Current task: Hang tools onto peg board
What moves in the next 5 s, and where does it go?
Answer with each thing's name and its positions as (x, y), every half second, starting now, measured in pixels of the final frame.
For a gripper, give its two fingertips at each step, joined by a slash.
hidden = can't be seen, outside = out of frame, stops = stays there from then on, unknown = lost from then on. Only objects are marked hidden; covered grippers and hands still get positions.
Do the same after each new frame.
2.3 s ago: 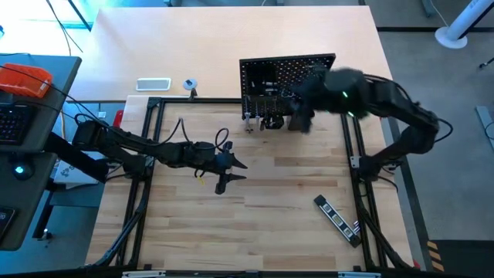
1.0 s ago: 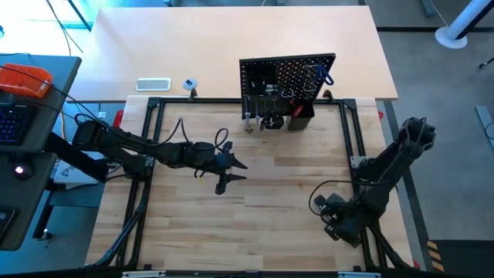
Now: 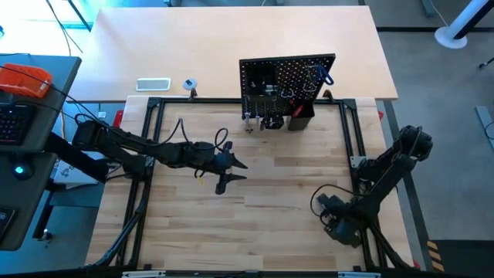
black and silver spirit level: (339, 220) (325, 216) (317, 214) (317, 214) (317, 214) (317, 214) (316, 214) (315, 215) (310, 212) (297, 194) (284, 176)
robot's left gripper: (248, 168)/(247, 177) (249, 168)/(247, 176) (249, 166)/(248, 175) (250, 170)/(250, 178) (256, 174)/(255, 183) (256, 174)/(255, 183) (257, 174)/(256, 182) (255, 175)/(254, 184) (259, 169)/(258, 178) (263, 161)/(262, 168) (262, 157)/(262, 165)
robot's right gripper: (334, 224)/(341, 217) (313, 221)/(321, 210) (327, 222)/(333, 205) (351, 234)/(355, 217) (354, 234)/(356, 221) (354, 238)/(356, 225) (322, 233)/(327, 221) (318, 225)/(325, 215) (315, 222)/(319, 215) (300, 202)/(305, 195) (283, 178)/(289, 171)

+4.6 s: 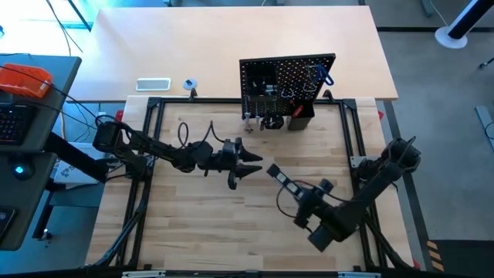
black and silver spirit level: (295, 190) (281, 173) (272, 164) (267, 160) (265, 159) (263, 161) (259, 170) (264, 177) stops
robot's left gripper: (263, 159)/(262, 167) (262, 156)/(262, 164) (259, 149)/(260, 158) (256, 138)/(258, 145) (258, 140)/(259, 142) (260, 147)/(261, 150) (262, 160)/(262, 163) (270, 170)/(269, 172) stops
robot's right gripper: (296, 197)/(301, 190) (280, 177)/(286, 169) (266, 166)/(272, 159) (261, 162)/(268, 155) (261, 158)/(267, 152) (260, 169)/(269, 158) (264, 183)/(271, 169) (255, 180)/(260, 167) (262, 175)/(266, 165) (259, 178)/(263, 165) (253, 173)/(256, 163)

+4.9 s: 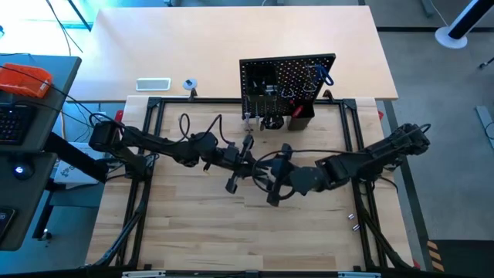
black and silver spirit level: (266, 176) (266, 175) (268, 174) (301, 157) (333, 137) (350, 125) (345, 128) (340, 129) (333, 131) (322, 122) (311, 114)
robot's left gripper: (268, 171)/(267, 174) (268, 173)/(267, 175) (267, 167)/(264, 177) (263, 162)/(259, 174) (257, 165)/(253, 176) (250, 166)/(247, 177) stops
robot's right gripper: (252, 174)/(256, 162) (251, 171)/(252, 167) (259, 169)/(260, 166) (285, 153)/(286, 150) (317, 127)/(319, 124) (338, 115)/(340, 112) (340, 124)/(342, 121) (342, 127)/(343, 124) (329, 129)/(330, 127) (317, 121)/(319, 119) (311, 108)/(312, 105)

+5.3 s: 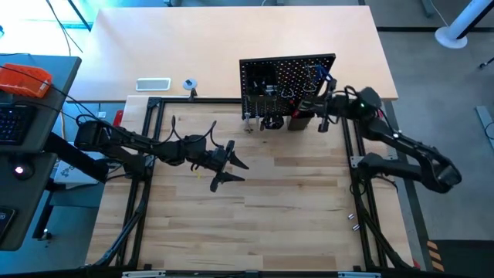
robot's left gripper: (249, 169)/(245, 179) (248, 171)/(244, 182) (248, 172)/(244, 182) (248, 172)/(244, 182) (248, 172)/(244, 182) (248, 172)/(244, 182) (248, 172)/(244, 182) (247, 173)/(243, 183) (247, 175)/(243, 186) stops
robot's right gripper: (303, 103)/(303, 100) (296, 101)/(297, 99) (297, 102)/(299, 95) (300, 100)/(301, 98) (303, 101)/(303, 99) (298, 105)/(299, 101) (299, 103)/(302, 96) (314, 111)/(315, 103) (318, 137)/(317, 129) (318, 142)/(316, 134) (314, 147)/(312, 139)

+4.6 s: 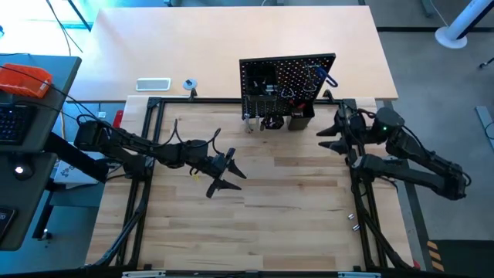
robot's left gripper: (246, 179)/(242, 189) (246, 179)/(242, 189) (246, 180)/(241, 190) (246, 180)/(242, 190) (246, 181)/(242, 191) (246, 182)/(241, 192) (245, 184)/(241, 194) (245, 188)/(241, 198) (245, 191)/(241, 202) (255, 197)/(251, 207) (263, 202)/(259, 212)
robot's right gripper: (318, 143)/(316, 135) (311, 149)/(309, 141) (300, 170)/(296, 163) (297, 190)/(294, 183) (293, 199)/(292, 192) (297, 215)/(296, 208) (299, 221)/(299, 214) (300, 225)/(300, 218) (293, 227)/(292, 220) (326, 225)/(326, 217) (350, 228)/(351, 220)

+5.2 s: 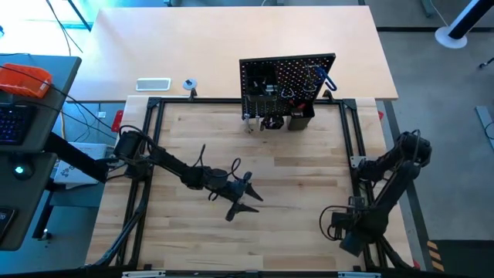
robot's right gripper: (351, 227)/(352, 219) (352, 222)/(353, 214) (351, 221)/(351, 216) (341, 223)/(343, 215) (335, 218)/(338, 209) (330, 217)/(333, 208) (333, 216)/(334, 213) (320, 207)/(321, 203) (295, 172)/(296, 168) (272, 135)/(274, 131) (257, 88)/(259, 84)

